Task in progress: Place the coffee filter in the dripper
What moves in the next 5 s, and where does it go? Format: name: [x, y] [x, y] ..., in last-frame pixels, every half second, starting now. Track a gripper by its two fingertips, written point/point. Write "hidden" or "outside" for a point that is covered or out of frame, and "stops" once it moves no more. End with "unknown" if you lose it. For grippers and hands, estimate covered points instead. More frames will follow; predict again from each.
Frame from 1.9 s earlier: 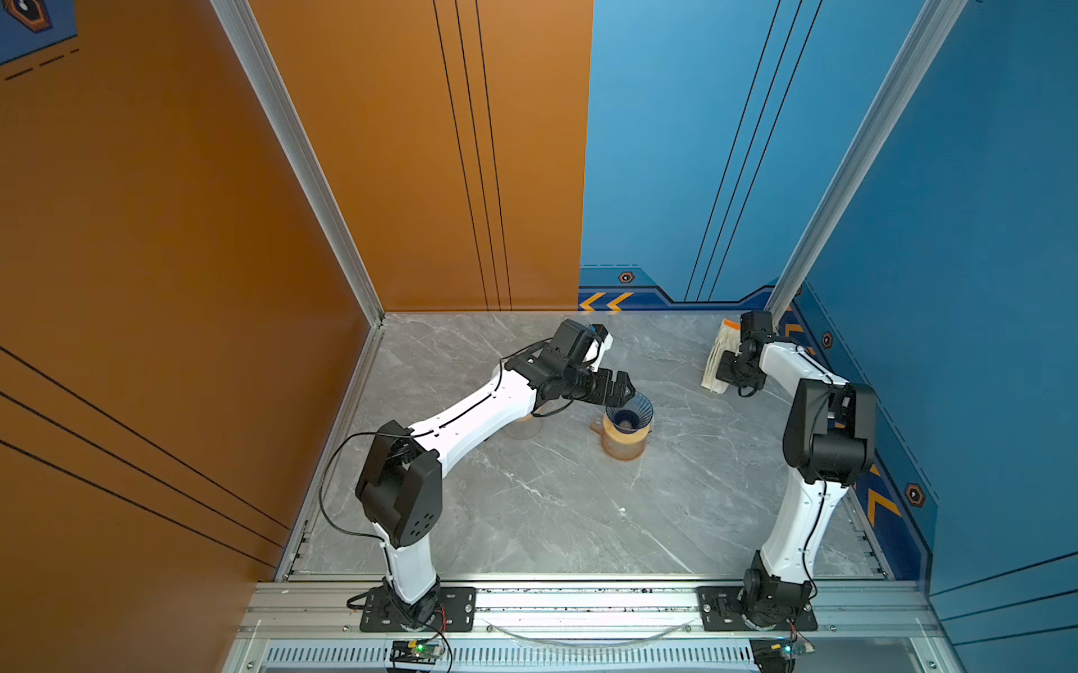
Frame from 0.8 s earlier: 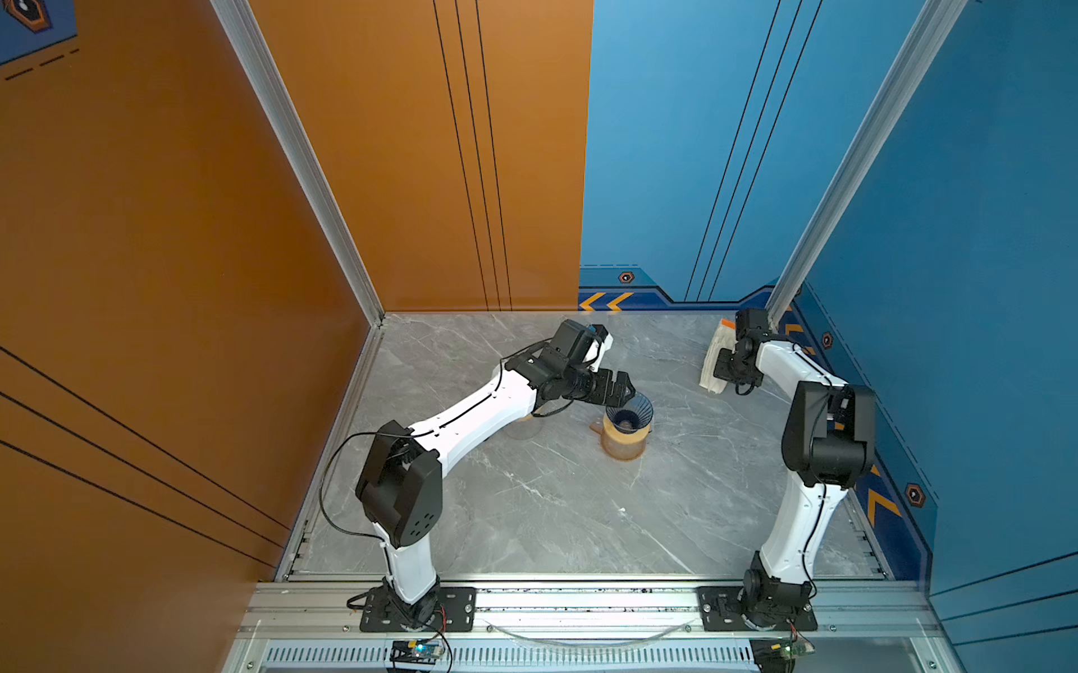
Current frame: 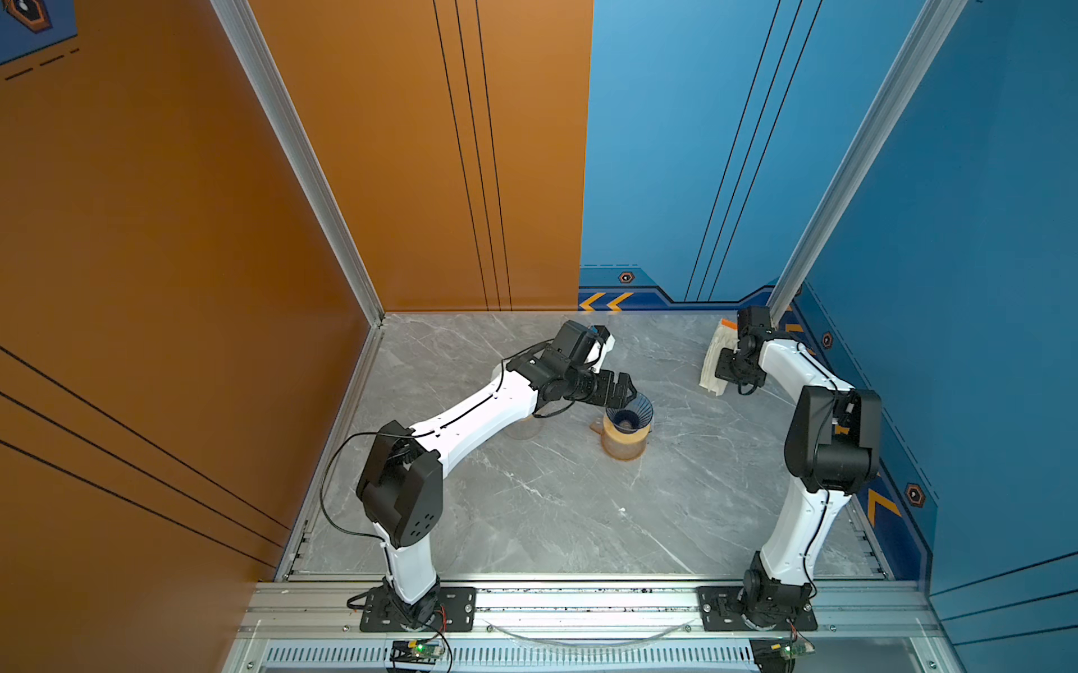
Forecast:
robot's right gripper: [731, 376]/[731, 377] [731, 377]/[732, 377] [727, 374]/[733, 376] [727, 375]/[731, 376] [729, 374]/[729, 374] [727, 381]/[727, 381] [730, 380]/[730, 380] [725, 381]/[733, 383] [726, 382]/[727, 382] [736, 365]/[737, 365] [744, 355]/[744, 356]

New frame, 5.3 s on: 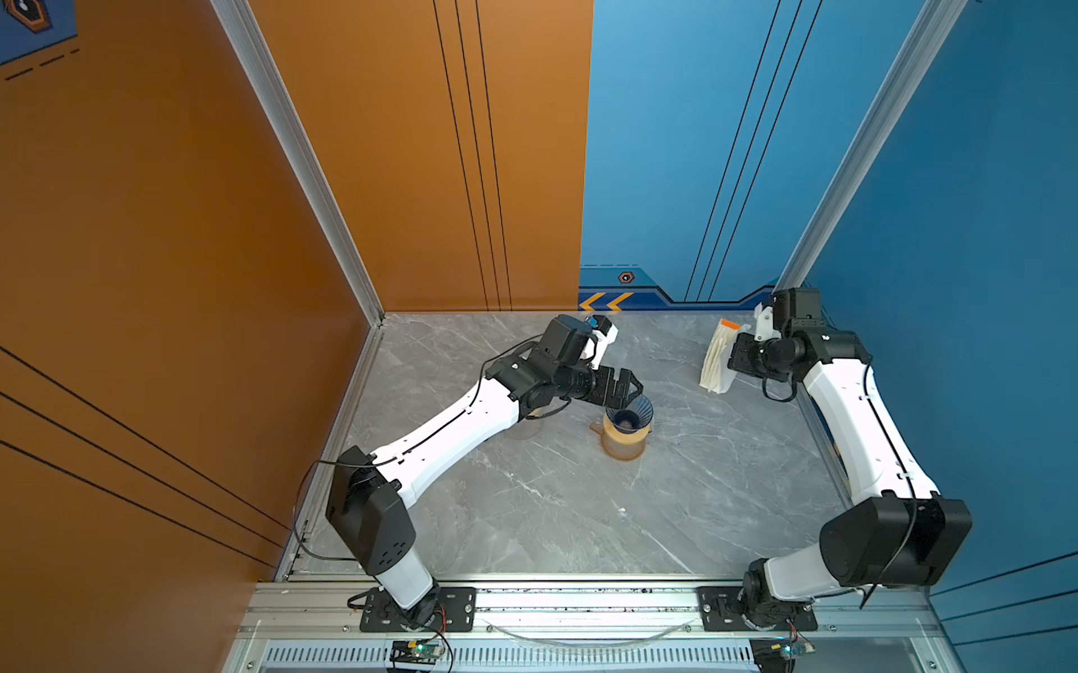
white paper coffee filter: [728, 363] [701, 368] [657, 377] [642, 387] [639, 399] stops
robot's left gripper: [604, 381]/[642, 390] [583, 384]/[622, 395] [569, 391]/[609, 402] [568, 392]/[608, 401] [582, 390]/[621, 397] [593, 390]/[631, 393] [596, 396]/[631, 397] [603, 402]/[627, 402] [606, 401]/[627, 402] [604, 407]/[625, 410] [598, 411]/[620, 414]
robot's right gripper: [735, 360]/[735, 360] [705, 367]/[706, 367] [663, 375]/[663, 376] [648, 384]/[648, 384] [646, 397]/[647, 397] [639, 403]/[639, 403] [636, 404]/[636, 404] [631, 404]/[631, 404] [633, 406]/[640, 406] [644, 406]/[653, 407] [647, 410]/[659, 411]

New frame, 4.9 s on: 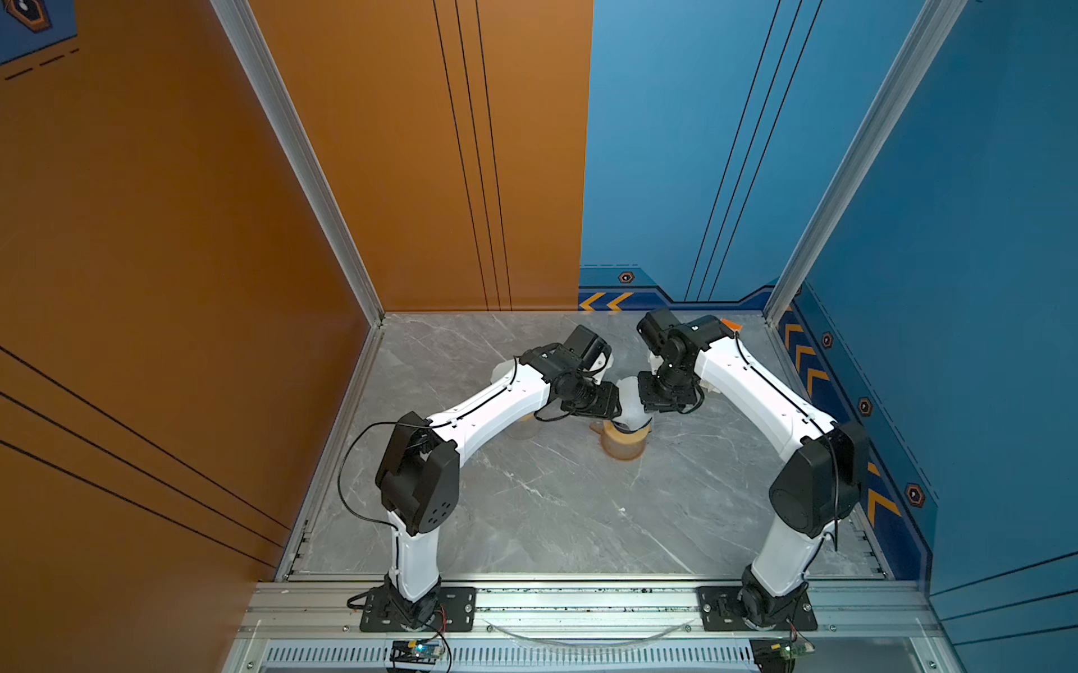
robot's left gripper: [600, 411]/[621, 413] [598, 407]/[620, 411] [597, 412]/[619, 415] [596, 413]/[618, 416] [596, 413]/[618, 417] [595, 406]/[623, 410] [591, 393]/[626, 399] [565, 349]/[611, 360] [467, 379]/[518, 387] [406, 428]/[455, 420] [397, 433]/[442, 424]
robot's right gripper: [648, 410]/[659, 410] [646, 413]/[660, 414] [643, 412]/[657, 412] [643, 417]/[657, 418] [641, 418]/[655, 419] [639, 412]/[655, 414] [641, 398]/[663, 400] [667, 371]/[710, 369] [718, 369]/[771, 374] [735, 382]/[782, 398] [723, 396]/[765, 410]

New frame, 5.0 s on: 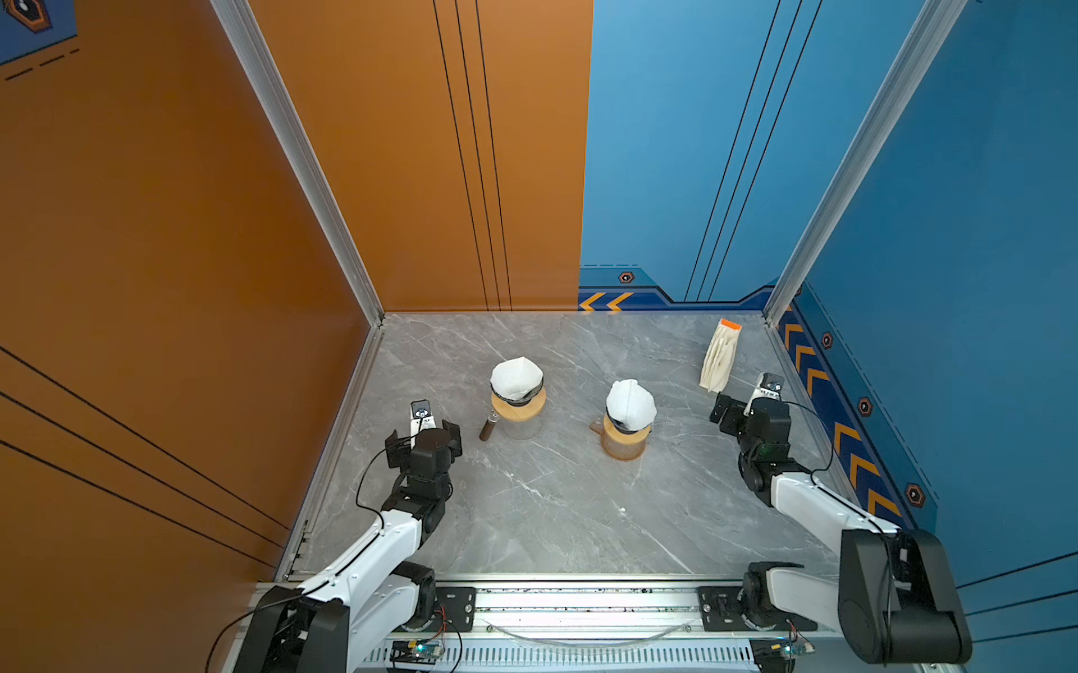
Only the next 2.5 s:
robot's left gripper: [397, 432]/[442, 423] [411, 417]/[453, 412] stops

